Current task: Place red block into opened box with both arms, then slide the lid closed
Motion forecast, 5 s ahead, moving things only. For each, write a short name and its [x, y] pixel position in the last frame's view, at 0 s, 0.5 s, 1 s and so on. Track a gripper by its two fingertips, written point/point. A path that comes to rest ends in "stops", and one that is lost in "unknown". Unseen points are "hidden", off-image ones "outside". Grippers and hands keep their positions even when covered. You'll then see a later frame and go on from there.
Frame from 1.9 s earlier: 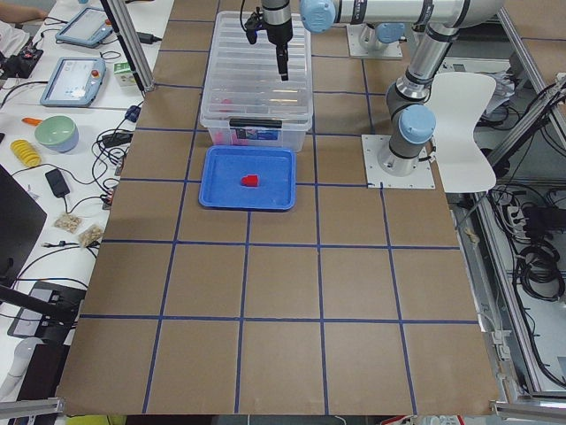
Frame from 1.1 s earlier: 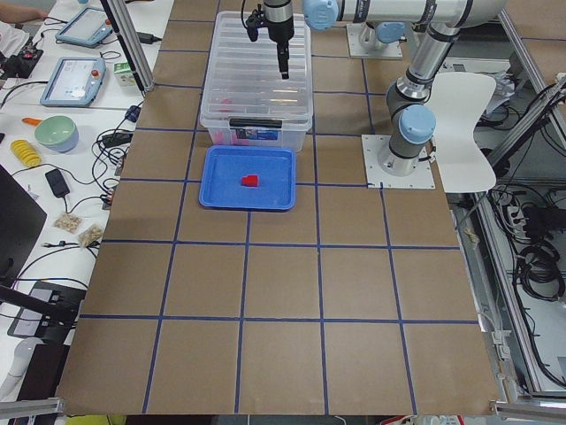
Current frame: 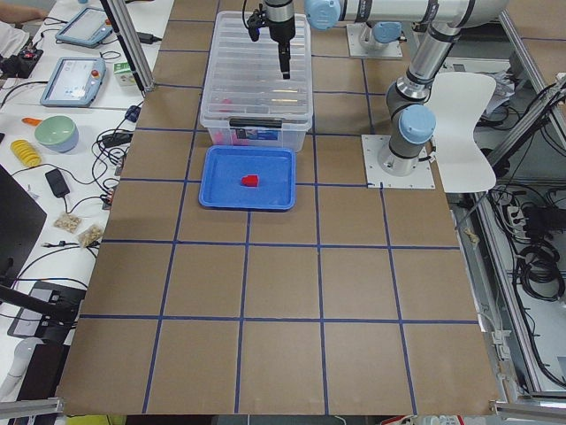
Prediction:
clear ribbed plastic lid: [259, 66] [259, 66] [259, 62] [260, 57] [260, 50] [261, 41] [262, 33] [262, 27] stops
robot's left gripper: [287, 79]/[287, 62] [286, 79]/[286, 61] [285, 78]/[285, 61] [285, 78]/[285, 61] [285, 78]/[285, 61] [283, 80]/[283, 62] [275, 108]/[275, 88] [262, 137]/[264, 115] [251, 159]/[253, 138] [250, 175]/[252, 153] [253, 184]/[254, 163]
robot's right gripper: outside [267, 17]/[269, 6] [264, 22]/[266, 10] [263, 17]/[265, 6] [263, 10]/outside [264, 4]/outside outside outside outside outside outside

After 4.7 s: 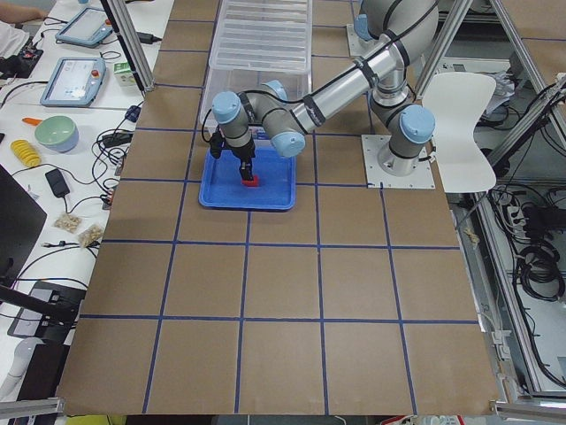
red block: [250, 181] [250, 181] [250, 181] [246, 178] [232, 165] [233, 135] [241, 99] [249, 103] [258, 110] hidden hidden
robot's left gripper: [251, 179]/[253, 158] [253, 187]/[255, 166] [255, 190]/[256, 170] [253, 185]/[254, 178] [237, 173]/[238, 165] [235, 139]/[237, 131] [246, 106]/[247, 99] [258, 109]/[259, 103] [264, 117]/[264, 111] [266, 122]/[267, 116] [267, 128]/[267, 121]

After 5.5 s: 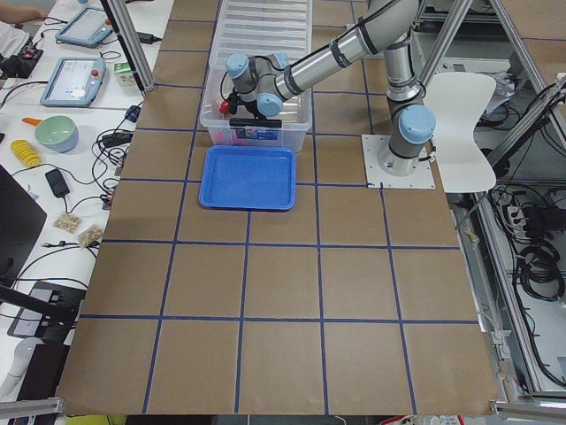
clear ribbed plastic lid: [263, 24] [263, 24] [263, 24] [263, 24] [263, 24] [263, 24] [263, 24] [263, 24] [263, 26] [262, 34] [261, 43]
robot's left gripper: [266, 131]/[267, 124] [264, 134]/[265, 118] [254, 123]/[256, 106] [258, 92]/[260, 74] [275, 73]/[277, 55] [284, 74]/[285, 57] stops
robot's right gripper: outside outside outside outside outside outside outside outside outside outside [268, 0]/outside

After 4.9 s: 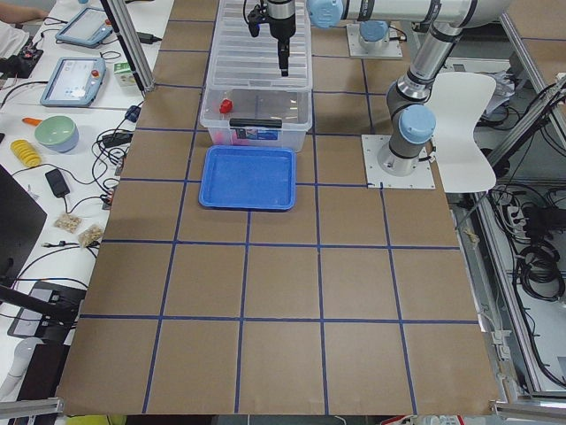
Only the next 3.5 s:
clear ribbed plastic lid: [262, 40] [261, 51] [260, 58] [260, 62] [259, 66] stops
robot's right gripper: outside [266, 6]/outside [264, 14]/[266, 2] [262, 16]/[264, 5] outside outside outside outside

